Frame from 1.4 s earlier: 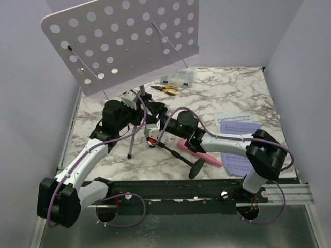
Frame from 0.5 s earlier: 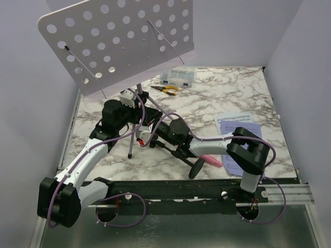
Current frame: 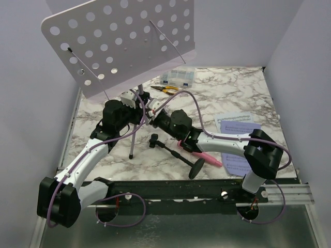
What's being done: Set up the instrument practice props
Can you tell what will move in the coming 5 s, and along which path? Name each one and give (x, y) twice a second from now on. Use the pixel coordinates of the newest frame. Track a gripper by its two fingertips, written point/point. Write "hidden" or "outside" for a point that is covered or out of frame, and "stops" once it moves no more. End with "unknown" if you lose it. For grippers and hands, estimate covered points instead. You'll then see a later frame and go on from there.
robot's right gripper: (143, 108)/(143, 108) (145, 112)/(153, 102) (146, 117)/(147, 104) (143, 111)/(142, 102) (141, 101)/(141, 99) (142, 100)/(143, 98) (151, 99)/(152, 100) (161, 109)/(164, 109) (154, 109)/(160, 96) (148, 106)/(152, 96) (145, 103)/(147, 99)

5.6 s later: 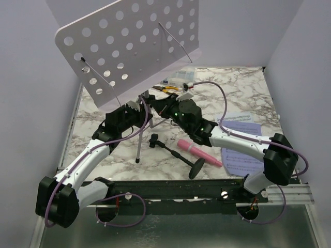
robot's right gripper: (153, 101)/(153, 101) (166, 99)/(166, 105) (160, 114)/(165, 105) (153, 106)/(156, 98) (150, 103)/(150, 103) (151, 100)/(151, 100) (152, 104)/(159, 96) (148, 113)/(153, 102) (146, 105)/(148, 102) (148, 100)/(149, 100) (157, 96)/(157, 101)

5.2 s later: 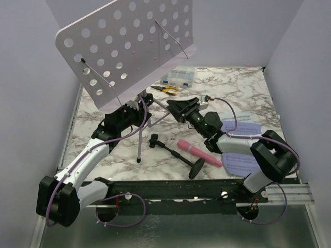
purple sheet music: (243, 149) (243, 149) (243, 149) (243, 149) (243, 149) (230, 137) (222, 129) (222, 129) (217, 126) (214, 124) (213, 123)
white sheet music: (238, 137) (238, 137) (238, 137) (238, 137) (238, 137) (228, 128) (222, 122) (222, 121) (219, 120) (216, 119) (214, 117)
robot's left gripper: (149, 114)/(151, 114) (148, 114)/(150, 115) (140, 123)/(151, 125) (129, 125)/(145, 124) (128, 137)/(141, 130) (142, 150)/(151, 145) (142, 145)/(151, 143) (140, 141)/(151, 143) (138, 141)/(149, 144) stops
robot's right gripper: (167, 100)/(167, 106) (181, 110)/(194, 111) (180, 124)/(194, 122) (187, 127)/(202, 126) (211, 129)/(226, 136) (210, 127)/(222, 136) (209, 98)/(221, 105) (245, 131)/(253, 146) (234, 134)/(241, 147) (227, 128)/(232, 137) (230, 123)/(237, 131)

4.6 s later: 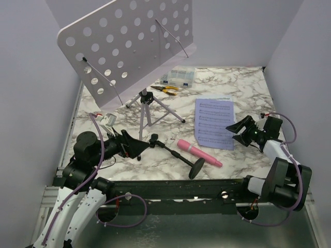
purple sheet music: (214, 124) (213, 123) (209, 121) (205, 119) (207, 114) (210, 96) (196, 91) (189, 79) (153, 37) (120, 45) (119, 45)
white sheet music: (216, 119) (213, 117) (211, 116) (208, 116) (212, 115) stops
robot's left gripper: (138, 140)/(149, 144) (138, 140)/(149, 143) (138, 140)/(149, 142) (137, 139)/(149, 142) (133, 139)/(144, 144) (115, 141)/(126, 146) (105, 139)/(117, 146) (104, 127)/(114, 133) (101, 107)/(107, 107) (102, 98)/(106, 97) (101, 86)/(104, 85)
robot's right gripper: (228, 127)/(234, 136) (230, 122)/(236, 130) (223, 121)/(227, 127) (219, 120)/(222, 126) (215, 119)/(215, 119) (230, 91)/(230, 91) (221, 110)/(221, 110) (206, 66)/(206, 66) (180, 34)/(180, 34) (157, 48)/(157, 48) (156, 48)/(156, 48)

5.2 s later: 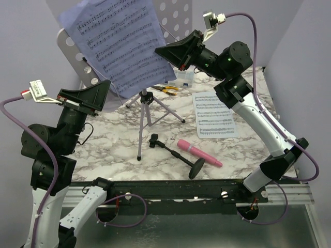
purple sheet music: (118, 45) (118, 44) (118, 43) (121, 42) (116, 45) (114, 47) (111, 50) (111, 52) (110, 52) (110, 52) (113, 55)
robot's left gripper: (105, 80)/(108, 79) (109, 76)/(110, 76) (110, 77)/(110, 77) (114, 79)/(114, 79) (116, 81)/(116, 81) (116, 81)/(116, 81) (116, 81)/(116, 81) (116, 81)/(116, 81) (114, 81)/(115, 82) (105, 82)/(113, 86) (93, 100)/(106, 110)
robot's right gripper: (156, 49)/(156, 49) (156, 48)/(156, 48) (157, 47)/(157, 47) (157, 46)/(157, 46) (153, 49)/(153, 49) (151, 51)/(151, 51) (148, 59)/(148, 59) (148, 60)/(148, 60) (148, 60)/(148, 60) (148, 59)/(148, 59) (151, 62)/(156, 56)

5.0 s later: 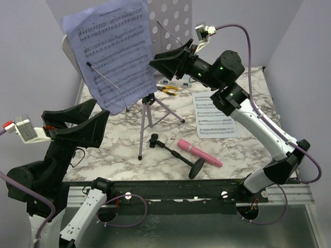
purple sheet music: (113, 55) (114, 55) (114, 55) (110, 54) (102, 51) stops
white sheet music: (215, 115) (215, 115) (215, 115) (215, 115) (215, 115) (215, 115) (215, 115) (215, 115) (213, 115) (208, 114) (203, 114)
robot's left gripper: (94, 98)/(107, 108) (96, 118)/(110, 124) (105, 115)/(116, 116) (105, 116)/(116, 117) (105, 119)/(116, 119) (104, 120)/(116, 121) (104, 127)/(117, 129) (112, 132)/(125, 133) (116, 136)/(129, 137) (117, 137)/(131, 140) (118, 136)/(132, 140)
robot's right gripper: (150, 62)/(155, 56) (166, 76)/(173, 66) (149, 75)/(153, 69) (147, 69)/(147, 68) (146, 61)/(146, 61) (146, 62)/(148, 59) (173, 80)/(179, 73) (210, 110)/(219, 110) (234, 114)/(239, 122) (222, 112)/(227, 119) (216, 116)/(219, 120)

